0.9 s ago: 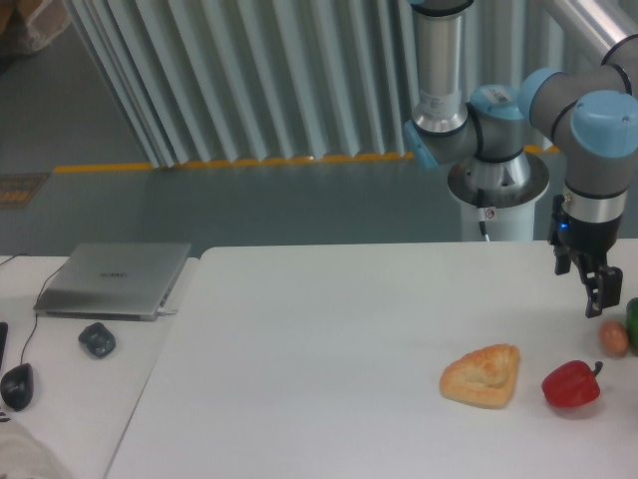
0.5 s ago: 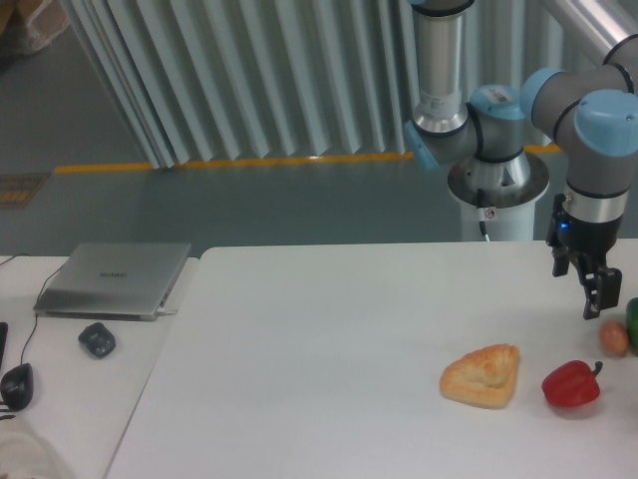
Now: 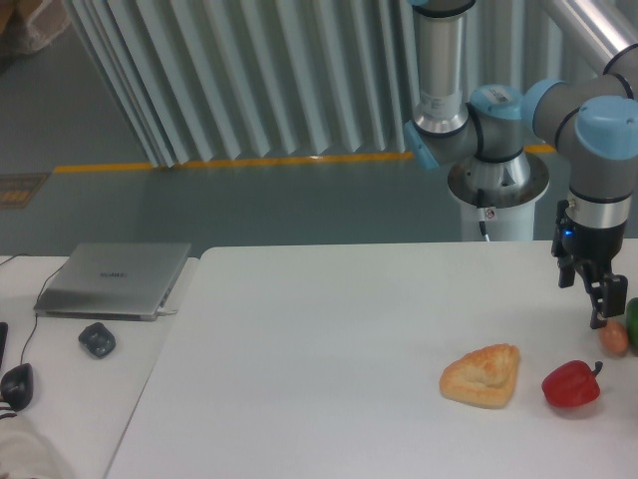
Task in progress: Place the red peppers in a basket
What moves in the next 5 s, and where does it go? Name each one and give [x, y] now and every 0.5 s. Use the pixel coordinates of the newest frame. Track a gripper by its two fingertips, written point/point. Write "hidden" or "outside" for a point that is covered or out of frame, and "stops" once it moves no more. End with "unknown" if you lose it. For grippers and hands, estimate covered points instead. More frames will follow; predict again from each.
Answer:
red bell pepper: [571, 384] [571, 384] [571, 384] [571, 384] [571, 384] [571, 384] [571, 384] [571, 384] [571, 384] [575, 380] [607, 368]
gripper: [599, 325]/[568, 288] [595, 328]/[562, 291] [596, 330]/[565, 293] [609, 354]/[564, 321] [607, 377]/[567, 342] [615, 370]/[574, 336] [611, 387]/[572, 350] [601, 393]/[564, 355] [596, 401]/[563, 365] [591, 392]/[577, 377] [609, 378]/[593, 364]

